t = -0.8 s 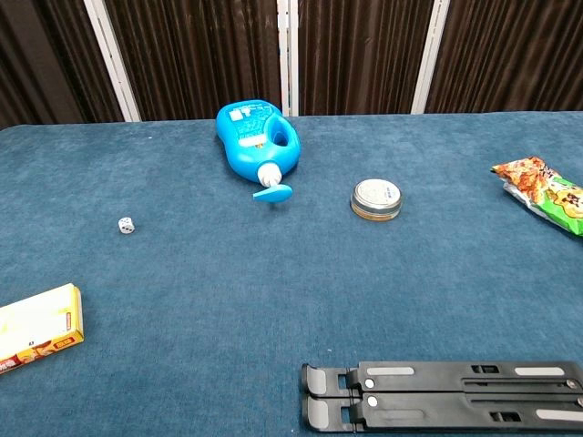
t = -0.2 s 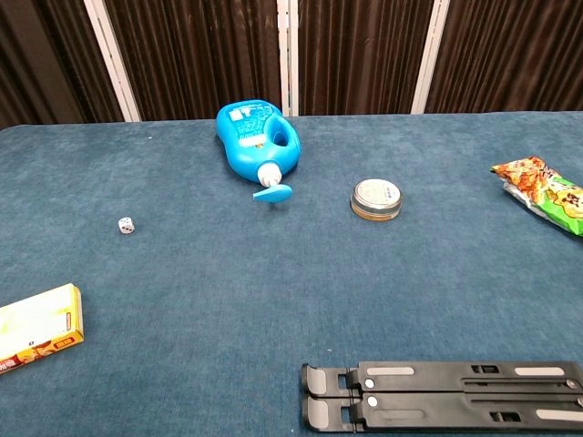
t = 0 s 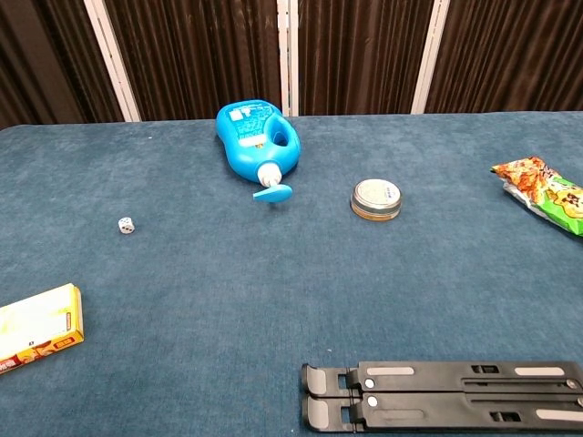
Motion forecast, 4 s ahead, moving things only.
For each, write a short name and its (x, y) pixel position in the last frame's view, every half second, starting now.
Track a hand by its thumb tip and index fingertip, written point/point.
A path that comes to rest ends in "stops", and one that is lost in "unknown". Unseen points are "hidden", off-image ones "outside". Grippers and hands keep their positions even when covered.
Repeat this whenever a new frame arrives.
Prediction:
small white die: (127, 226) (127, 226) (127, 226) (127, 226) (127, 226) (130, 217) (159, 185) (157, 204) (132, 229)
left robot hand with orange fingertips: outside outside outside (111, 226)/(118, 200) (123, 233)/(129, 214) (131, 227)/(136, 210) (161, 194)/(167, 178) (168, 177)/(187, 135) (64, 201)/(91, 105)

